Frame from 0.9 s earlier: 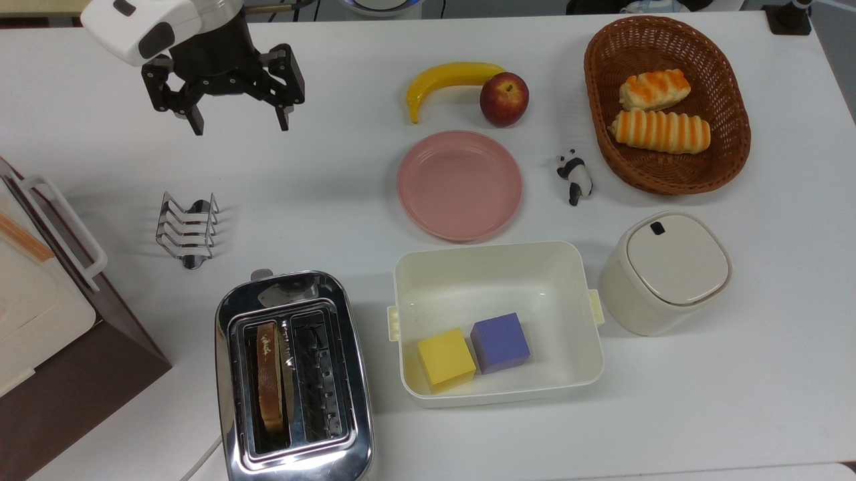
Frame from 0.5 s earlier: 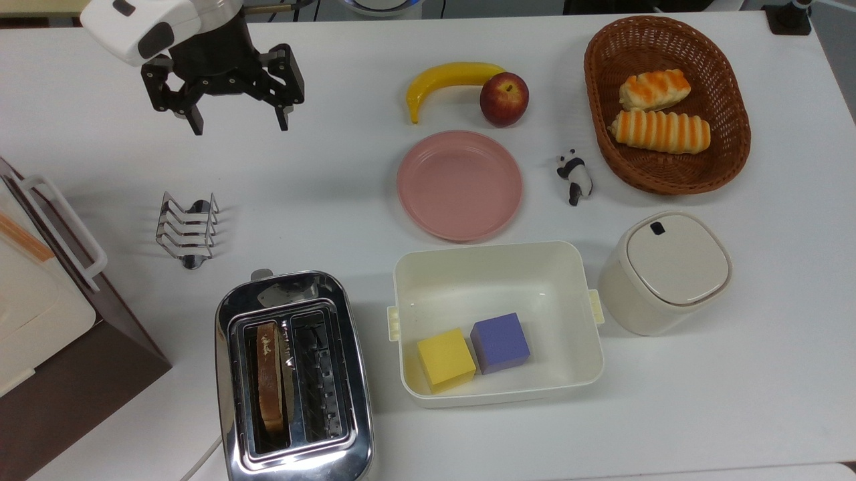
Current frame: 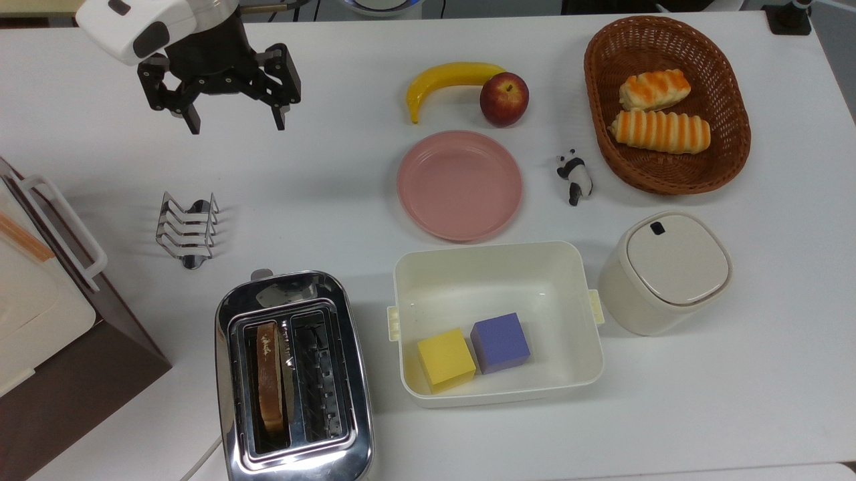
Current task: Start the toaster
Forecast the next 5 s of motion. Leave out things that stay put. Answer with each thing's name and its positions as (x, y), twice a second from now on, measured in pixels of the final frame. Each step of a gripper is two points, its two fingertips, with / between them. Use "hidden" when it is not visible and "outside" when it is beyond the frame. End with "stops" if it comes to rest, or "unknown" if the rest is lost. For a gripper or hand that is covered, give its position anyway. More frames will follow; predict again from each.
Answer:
gripper: (202, 129)/(278, 125) (215, 122)/(235, 122) (223, 128)/(223, 128) (217, 196)/(217, 196) (230, 241)/(231, 241) (253, 269)/(253, 268) (269, 284)/(270, 284) (274, 291)/(274, 291) (276, 297)/(277, 297) (255, 296)/(257, 296) (233, 249)/(244, 246)

